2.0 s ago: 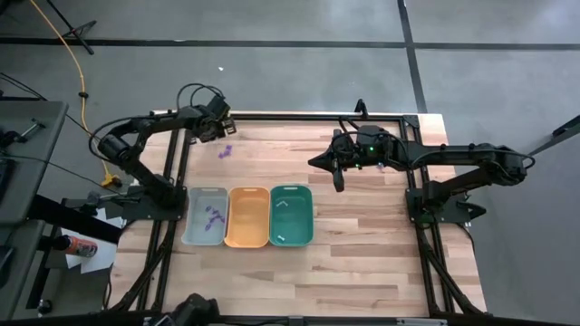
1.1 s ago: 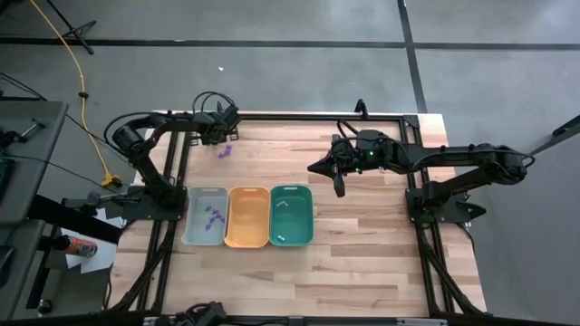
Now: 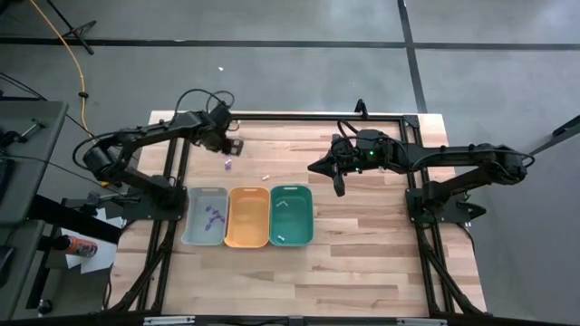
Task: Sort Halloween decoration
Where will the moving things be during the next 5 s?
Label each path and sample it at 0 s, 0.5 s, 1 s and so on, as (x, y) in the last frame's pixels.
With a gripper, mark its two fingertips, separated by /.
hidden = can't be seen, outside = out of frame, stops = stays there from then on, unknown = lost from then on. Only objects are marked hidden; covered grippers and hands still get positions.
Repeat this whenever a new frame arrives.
small white bone: (227, 162) hidden hidden hidden hidden hidden (254, 127) (262, 142) hidden hidden hidden
robot's left gripper: (223, 150)/(228, 151) (223, 162)/(227, 164) (225, 160)/(229, 163) (225, 163)/(228, 165) (226, 163)/(227, 163) (246, 126)/(246, 127) (255, 137)/(255, 137) (260, 143)/(260, 143) (292, 193)/(292, 193) (289, 209)/(290, 209) (289, 200)/(290, 207)
robot's right gripper: (309, 168)/(309, 168) (309, 167)/(309, 167) (309, 167)/(309, 167) (309, 167)/(309, 167) (309, 167)/(309, 167) (308, 164)/(308, 164) (305, 159)/(305, 159) (305, 160)/(305, 160) (322, 141)/(322, 141) stops

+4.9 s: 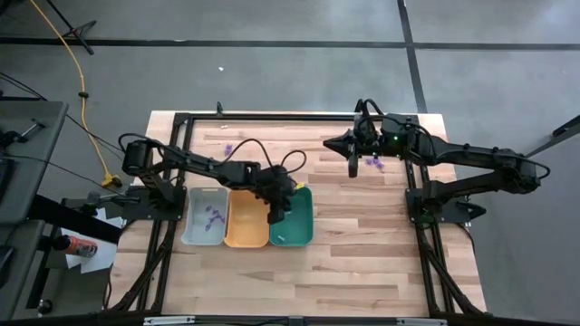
robot's left gripper: (289, 206)/(290, 210) (283, 135)/(286, 146) (261, 141)/(262, 150) (262, 142)/(263, 153) (263, 151)/(263, 152) (262, 148)/(262, 148) (262, 148)/(262, 148) (262, 149)/(262, 149) (262, 150)/(262, 150) (261, 144)/(261, 144) (261, 142)/(261, 142)
robot's right gripper: (324, 143)/(324, 143) (324, 142)/(324, 142) (323, 140)/(323, 140) (321, 139)/(321, 139) (321, 139)/(321, 139) (321, 139)/(321, 139) (322, 138)/(325, 131) (358, 110)/(369, 104) (371, 136)/(381, 133) (373, 149)/(383, 146) (373, 150)/(379, 148)

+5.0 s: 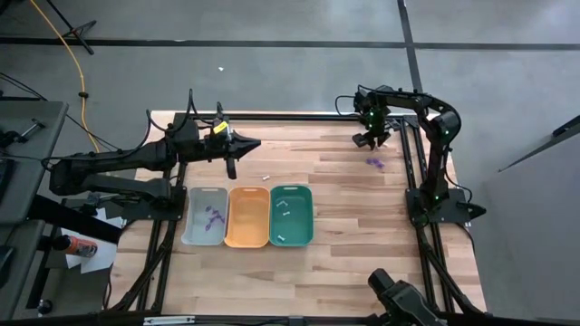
small white bone: (378, 147) (377, 147) hidden (280, 166) (286, 167) (292, 168) hidden hidden (293, 215) stops
robot's left gripper: (261, 142)/(261, 142) (259, 132)/(259, 132) (255, 129)/(255, 129) (253, 138)/(253, 138) (265, 159)/(265, 159) (265, 158)/(265, 158) (264, 148)/(264, 148) (264, 148)/(264, 148) (264, 147)/(264, 147) (257, 144)/(257, 144) (261, 156)/(261, 156)
robot's right gripper: (373, 150)/(379, 148) (373, 149)/(373, 149) (332, 138)/(332, 138) (281, 165)/(281, 165) (280, 167)/(280, 167) (292, 170)/(292, 170) (291, 208)/(291, 208) (292, 210)/(292, 210) (293, 215)/(292, 208) (303, 191)/(303, 181) (311, 164)/(312, 157)

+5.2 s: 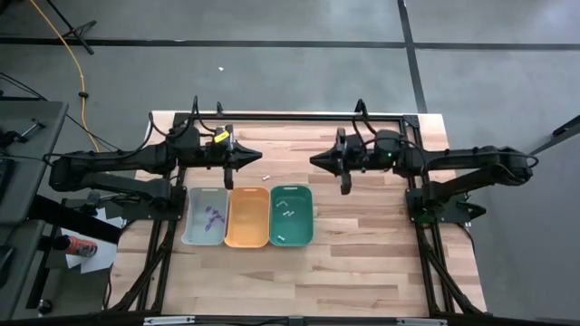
small white bone: hidden hidden hidden (224, 127) (224, 127) hidden hidden (220, 154) (219, 168) hidden hidden
robot's left gripper: (262, 155)/(262, 155) (262, 156)/(262, 156) (248, 128)/(252, 130) (222, 121)/(230, 123) (224, 125)/(232, 127) (220, 126)/(227, 130) (224, 131)/(229, 136) (224, 122)/(230, 128) (213, 139)/(219, 145) (210, 167)/(213, 175) (212, 177)/(215, 185)
robot's right gripper: (310, 160)/(310, 159) (311, 161)/(311, 161) (311, 164)/(311, 164) (311, 147)/(311, 147) (311, 147)/(311, 147) (312, 150)/(312, 150) (312, 151)/(312, 151) (312, 151)/(312, 151) stops

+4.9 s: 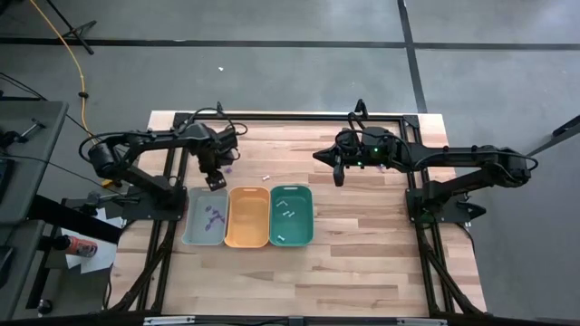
robot's left gripper: (211, 176)/(214, 183) (213, 182)/(215, 190) (220, 174)/(221, 182) (221, 174)/(222, 183) (221, 176)/(222, 184) (219, 176)/(221, 184) (215, 177)/(218, 185) (217, 178)/(217, 178) (217, 170)/(217, 170) (218, 186)/(219, 186) (218, 186)/(220, 192)

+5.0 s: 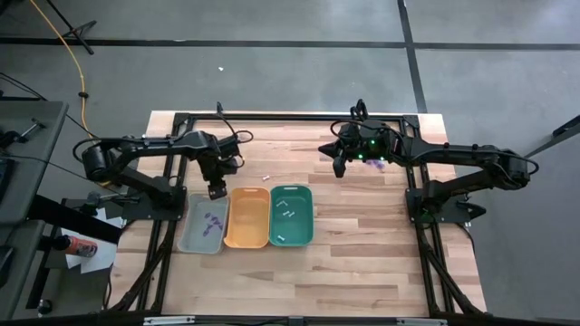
robot's left gripper: (218, 186)/(220, 192) (214, 187)/(216, 193) (220, 176)/(222, 182) (220, 186)/(224, 191) (222, 186)/(226, 192) (221, 189)/(224, 194) (223, 191)/(223, 191) (226, 166)/(226, 166) (262, 122)/(262, 122) (279, 164)/(279, 164) (289, 192)/(289, 192)

